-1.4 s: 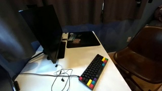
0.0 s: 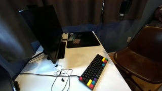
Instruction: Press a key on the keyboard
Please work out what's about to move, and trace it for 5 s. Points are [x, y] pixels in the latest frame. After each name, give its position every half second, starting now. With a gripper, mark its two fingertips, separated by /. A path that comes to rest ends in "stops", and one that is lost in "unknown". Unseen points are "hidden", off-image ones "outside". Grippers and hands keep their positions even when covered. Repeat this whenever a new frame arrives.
gripper: [126, 13]/[121, 18] [108, 27]/[108, 34] [101, 36]/[104, 44] [100, 38]/[102, 46] [92, 53]/[94, 64] [86, 63]/[85, 68] [84, 68]/[84, 68] [83, 71]/[83, 71] [83, 73]/[82, 74] [83, 75]/[83, 75] [83, 76]/[83, 76]

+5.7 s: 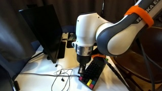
gripper: [82, 75]/[82, 75] [82, 75]/[82, 75] [82, 75]/[82, 76] [82, 76]/[82, 76] [82, 76]/[82, 76] [82, 75]/[82, 76] [81, 74]/[81, 74] [79, 70]/[78, 73] [78, 62]/[76, 70] [82, 50]/[80, 58] [87, 43]/[87, 49]

